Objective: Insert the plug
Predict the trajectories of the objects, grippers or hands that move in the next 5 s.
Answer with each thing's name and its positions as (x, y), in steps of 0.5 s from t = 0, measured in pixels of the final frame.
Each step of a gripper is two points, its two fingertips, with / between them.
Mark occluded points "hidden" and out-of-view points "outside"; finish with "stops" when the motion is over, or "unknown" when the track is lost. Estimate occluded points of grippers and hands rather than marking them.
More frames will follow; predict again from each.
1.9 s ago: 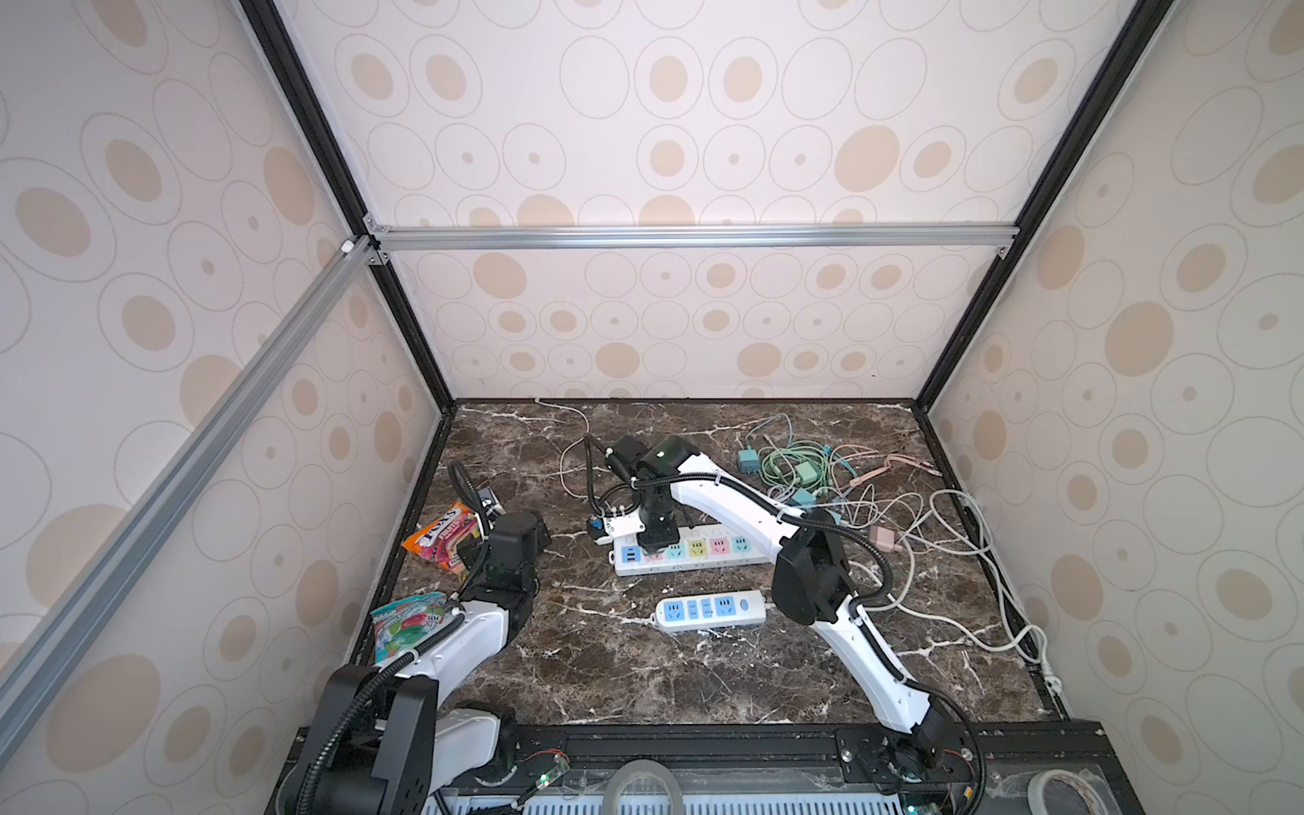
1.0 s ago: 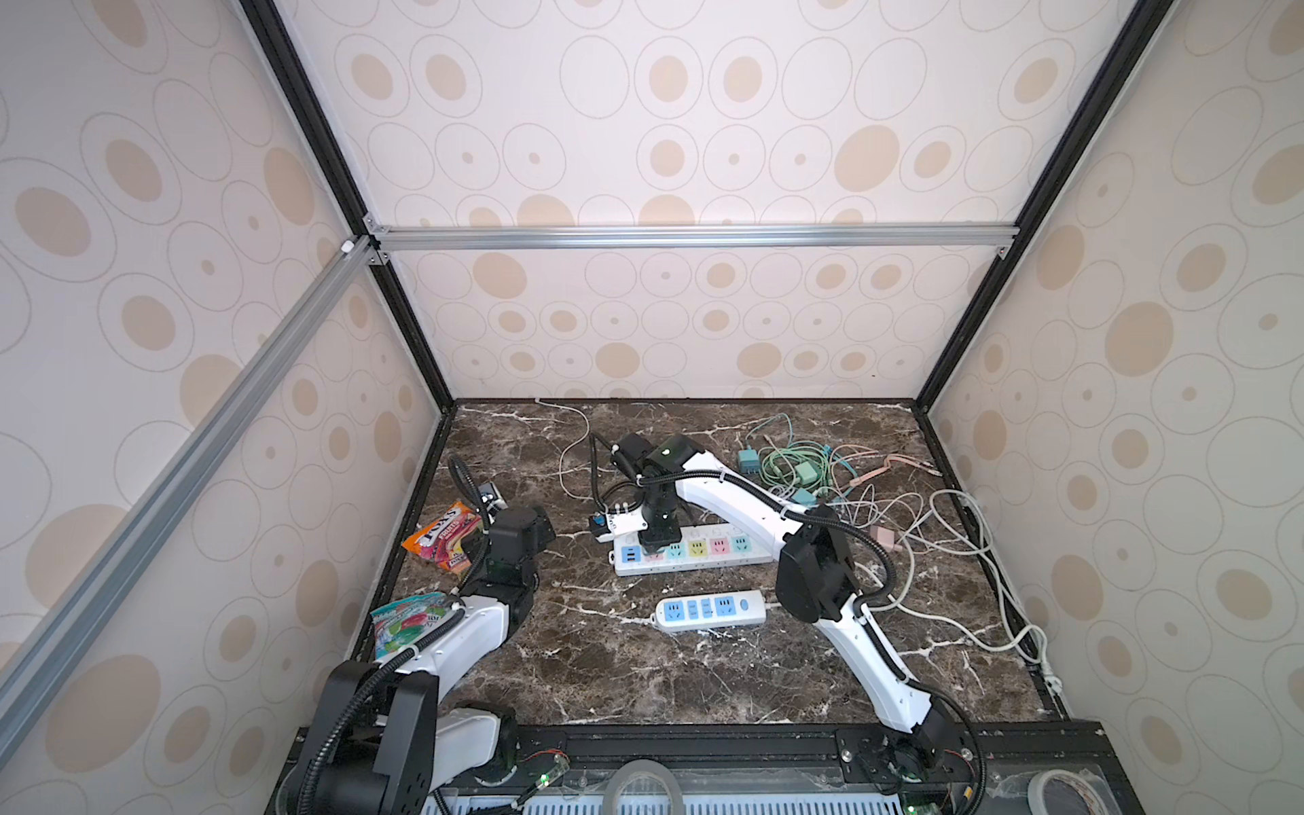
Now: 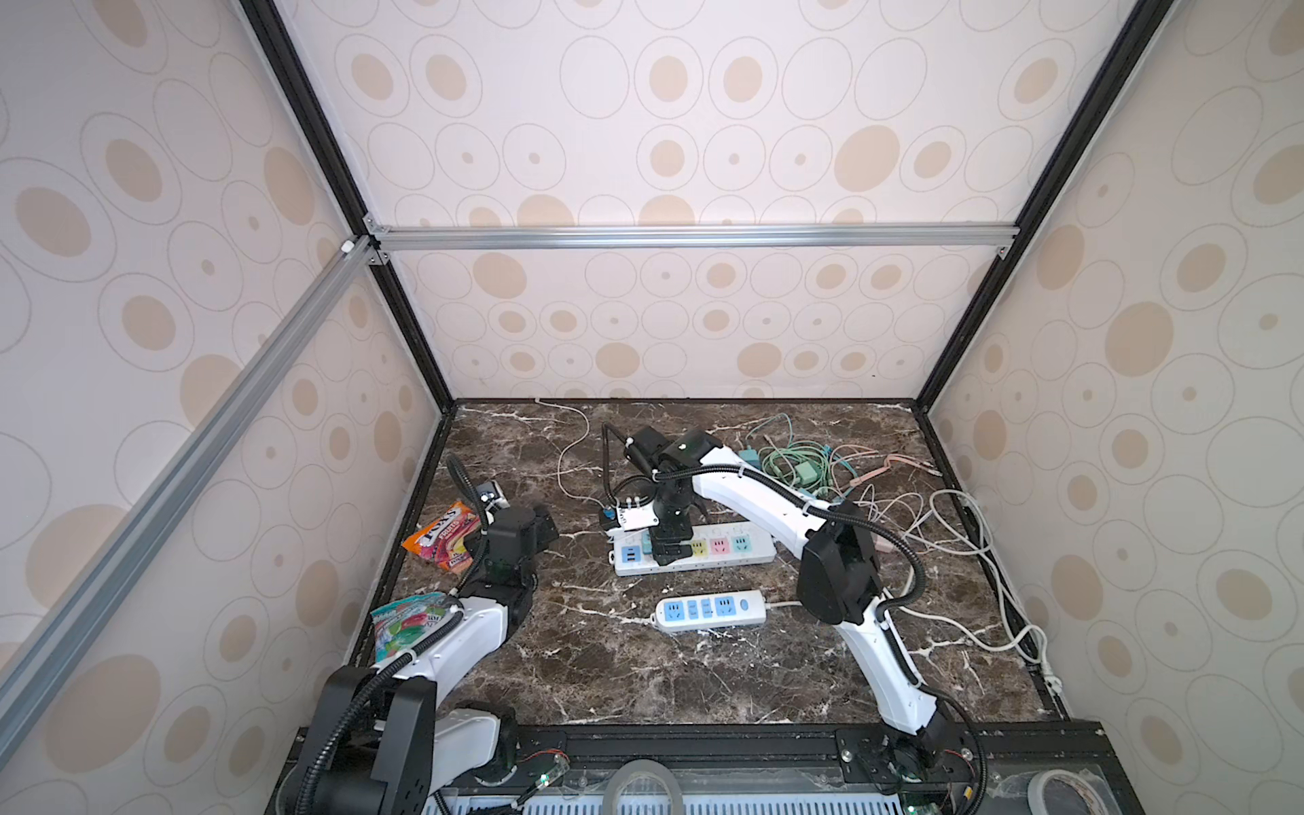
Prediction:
left gripper: (540, 526)/(556, 532) (563, 516)/(577, 524) (585, 507)/(599, 516) (598, 501)/(610, 511) (595, 499)/(608, 510) (598, 498)/(612, 509) (597, 499)/(612, 510) (595, 501)/(609, 511) (597, 500)/(611, 511) (601, 498)/(613, 510) (613, 495)/(623, 508)
right gripper: (658, 560)/(689, 554) (711, 536)/(730, 524) (763, 512)/(772, 493) (797, 500)/(800, 478) (804, 508)/(807, 487) (774, 482)/(775, 458) (751, 468)/(752, 447) (744, 465)/(746, 444) (737, 469)/(739, 451) (734, 476)/(736, 457) (729, 482)/(732, 464)

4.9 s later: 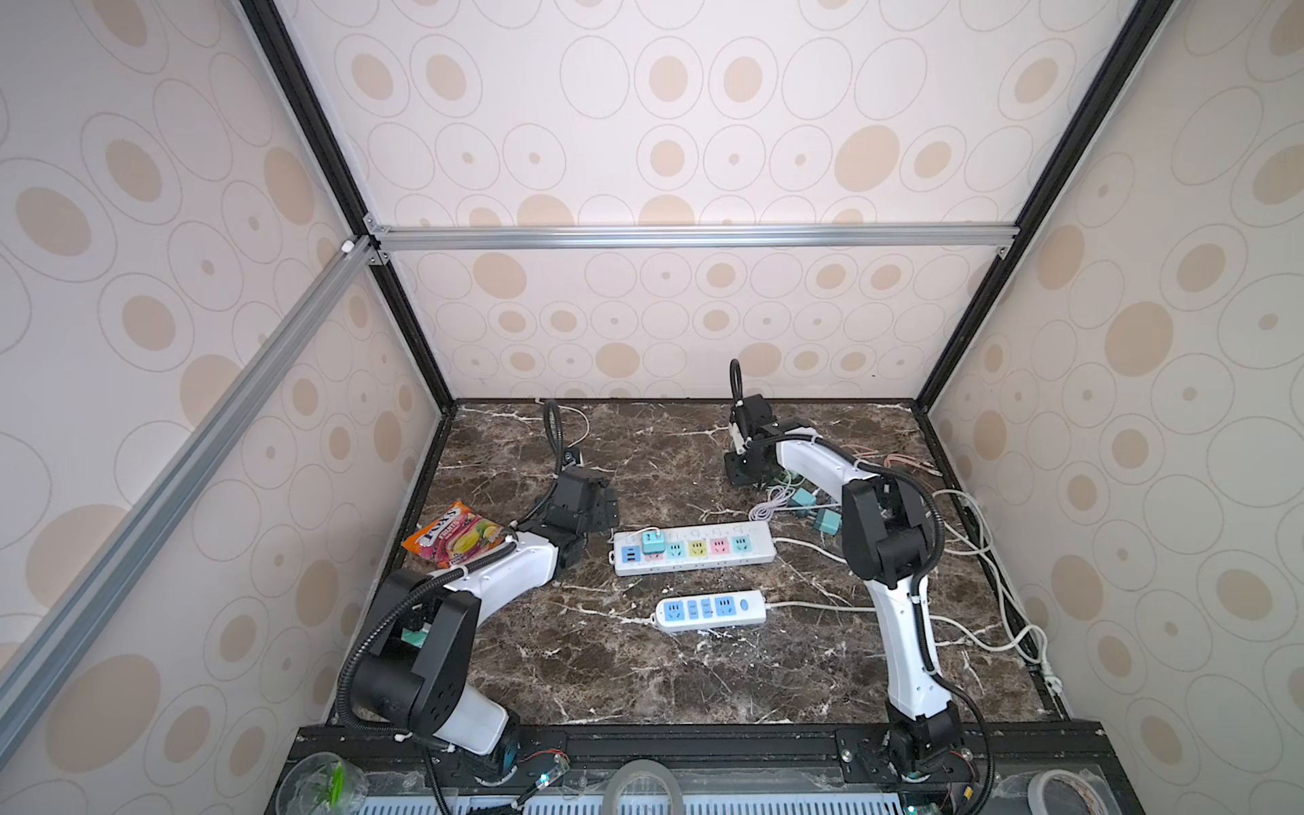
teal charger with teal cable: (736, 471) (724, 480) (709, 493) (695, 501) (689, 501) (682, 467) (671, 409) (635, 387) (649, 379) (693, 362) (700, 353)
left gripper: (603, 497)/(615, 509) (653, 484)/(655, 503) (683, 482)/(677, 504) (689, 489)/(683, 511) (693, 493)/(688, 510) (685, 460)/(682, 475) (673, 403)/(671, 417) (637, 381)/(635, 395) (652, 373)/(649, 387) (696, 356)/(692, 370) (703, 347)/(698, 361)
right gripper: (731, 481)/(733, 463) (720, 487)/(727, 471) (706, 499)/(715, 485) (694, 509)/(702, 494) (691, 511)/(699, 495) (694, 503)/(700, 486) (700, 488)/(701, 470) (733, 484)/(734, 467) (758, 474)/(759, 457) (734, 468)/(733, 454) (723, 478)/(721, 465)

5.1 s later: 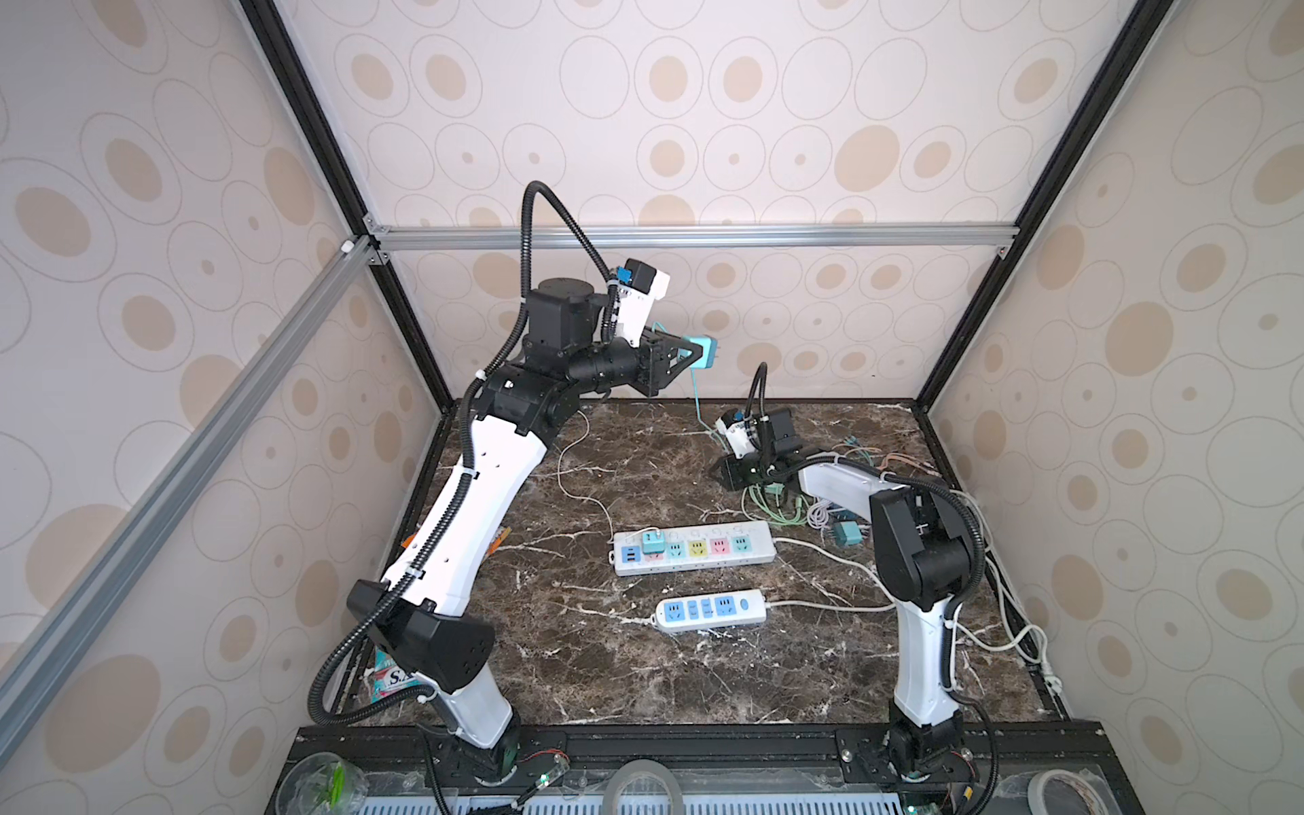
teal charger with teal cable: (701, 352) (689, 383) (701, 391) (715, 401) (709, 393) (646, 392) (583, 391) (577, 429) (602, 486) (644, 475) (671, 490)
left gripper: (703, 346)/(699, 361) (693, 377)/(689, 391) (705, 385)/(701, 397) (719, 395)/(715, 407) (713, 387)/(709, 399) (647, 387)/(649, 397) (580, 387)/(589, 394) (576, 424)/(579, 431) (605, 478)/(597, 488) (650, 469)/(640, 479) (679, 484)/(665, 492)
right gripper: (723, 481)/(721, 467) (758, 407)/(758, 395) (805, 359)/(807, 346) (860, 287)/(862, 275) (833, 312)/(835, 300) (763, 367)/(763, 354) (693, 423)/(692, 409) (693, 461)/(693, 444) (715, 486)/(716, 468) (766, 485)/(766, 467) (773, 490)/(775, 470)

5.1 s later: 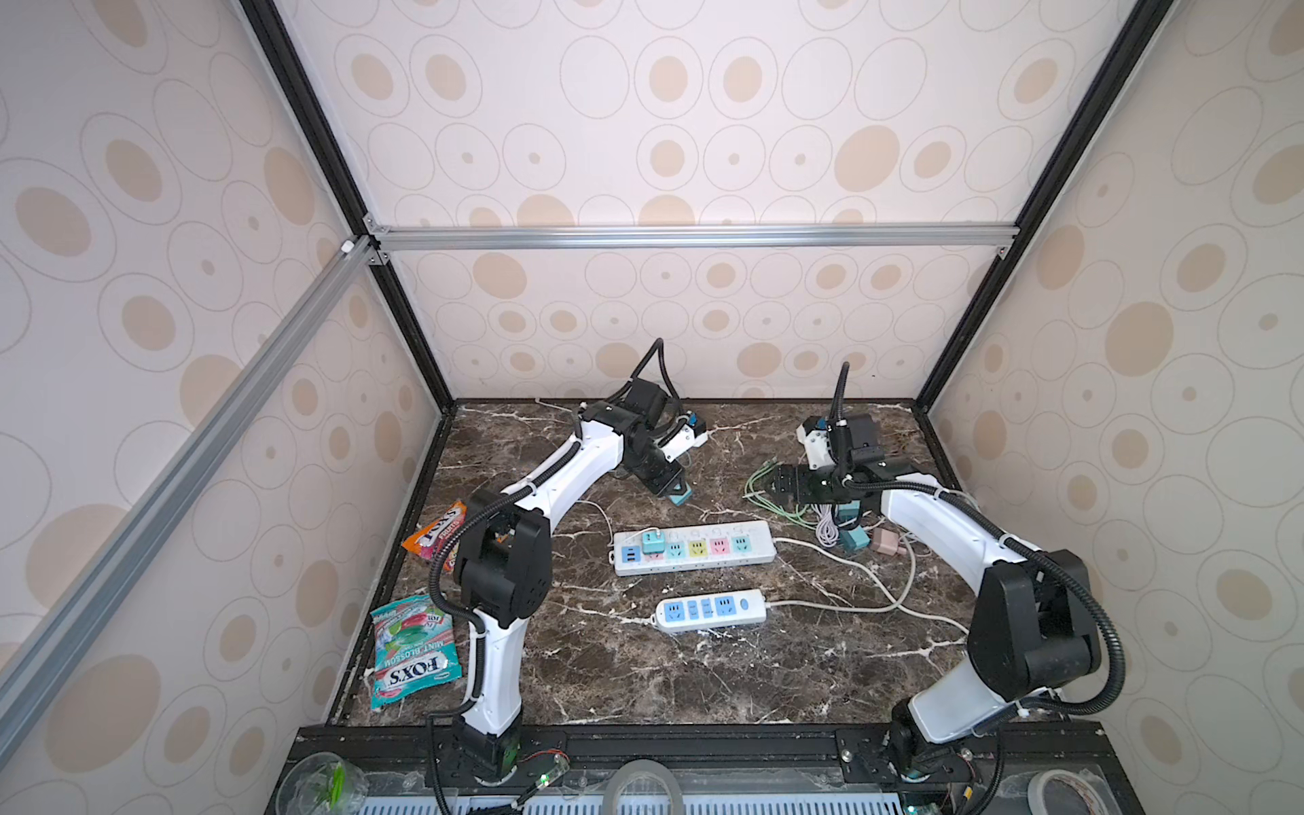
teal charger with teal cable: (677, 493) (678, 509) (677, 526) (673, 535) stops
left gripper: (685, 487)/(670, 495) (687, 505)/(669, 511) (687, 524)/(666, 528) (685, 533)/(663, 535) (687, 536)/(664, 538) (687, 538)/(664, 540) (685, 540)/(662, 542) (699, 536)/(670, 540) (695, 489)/(672, 503) (699, 476)/(679, 493) (692, 475)/(673, 490)

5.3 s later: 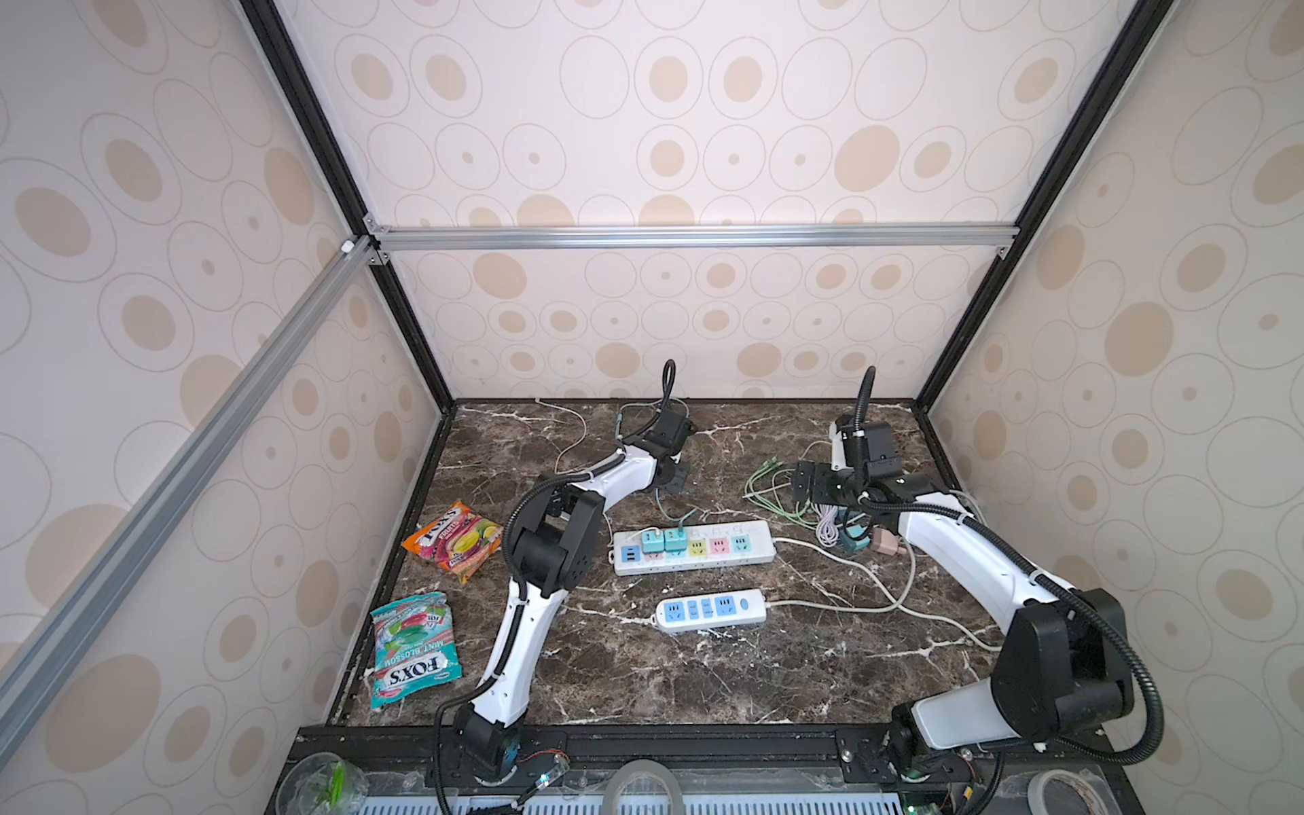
teal charger cube: (854, 538) (854, 538) (854, 538) (854, 538) (853, 538) (852, 536) (841, 523) stops
left gripper: (687, 475)/(670, 489) (637, 475)/(619, 486) (604, 476)/(587, 487) (599, 469)/(588, 482) (614, 460)/(609, 478) (713, 489)/(701, 515) (740, 507)/(726, 528) stops
right gripper: (795, 493)/(797, 471) (805, 494)/(809, 471) (822, 502)/(829, 477) (847, 519)/(855, 496) (854, 521)/(861, 501) (854, 483)/(858, 469) (827, 476)/(833, 461) (802, 462)/(808, 448) (811, 490)/(815, 472) (825, 523)/(828, 501) (824, 528)/(828, 507)

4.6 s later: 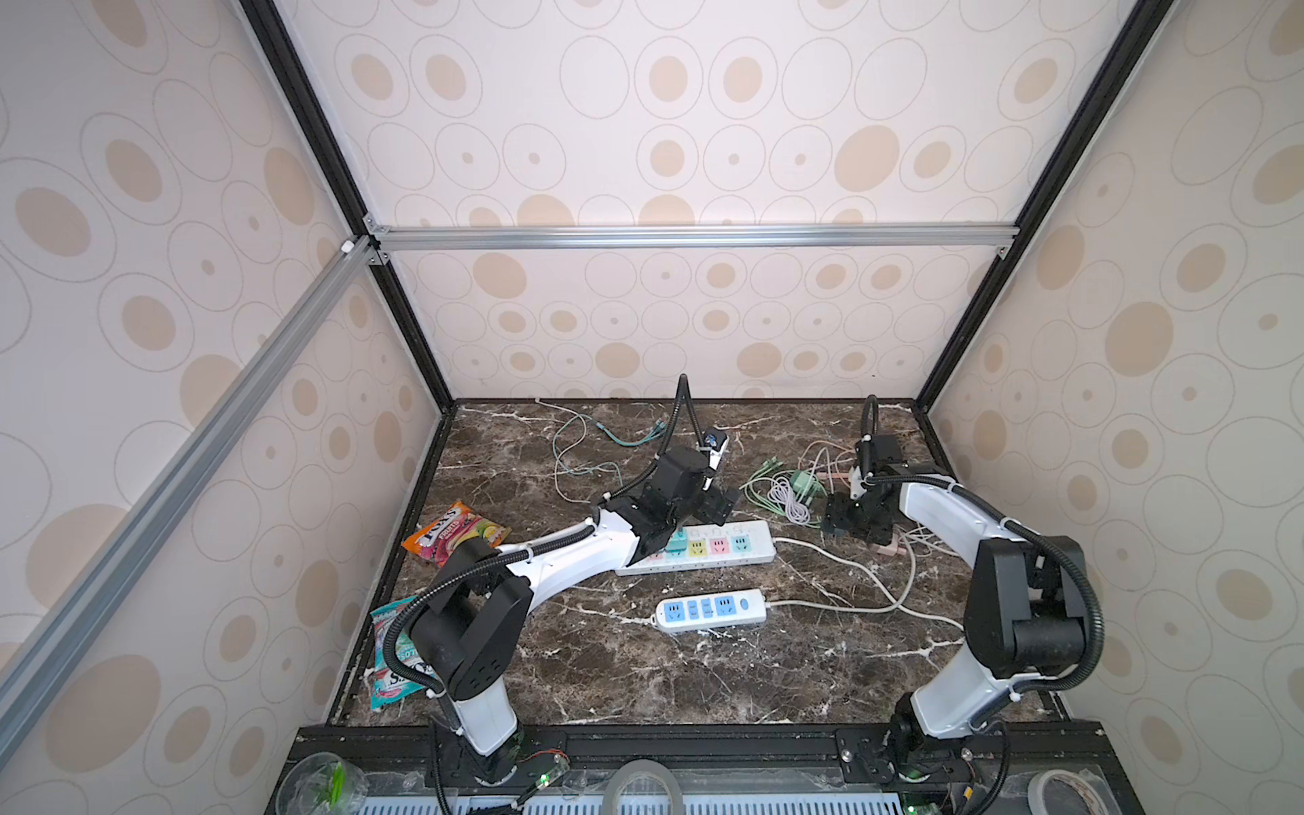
teal charger cube: (833, 520) (833, 520) (833, 519) (833, 516) (803, 496) (765, 491) (751, 492) (742, 493) (741, 492) (741, 486) (748, 471)
left gripper: (736, 503)/(721, 524) (732, 505)/(718, 525) (731, 506)/(717, 526) (731, 507)/(717, 528) (733, 481)/(723, 509) (718, 462)/(708, 494) (728, 471)/(718, 502) (740, 479)/(730, 507) (742, 483)/(734, 502) (745, 479)/(739, 494) (752, 465)/(748, 479)
right gripper: (827, 528)/(829, 505) (824, 528)/(828, 507) (823, 527)/(827, 509) (825, 524)/(829, 507) (797, 505)/(806, 490) (758, 498)/(769, 485) (746, 498)/(756, 486) (738, 499)/(748, 487) (738, 502)/(749, 485) (752, 503)/(762, 477) (797, 493)/(799, 469)

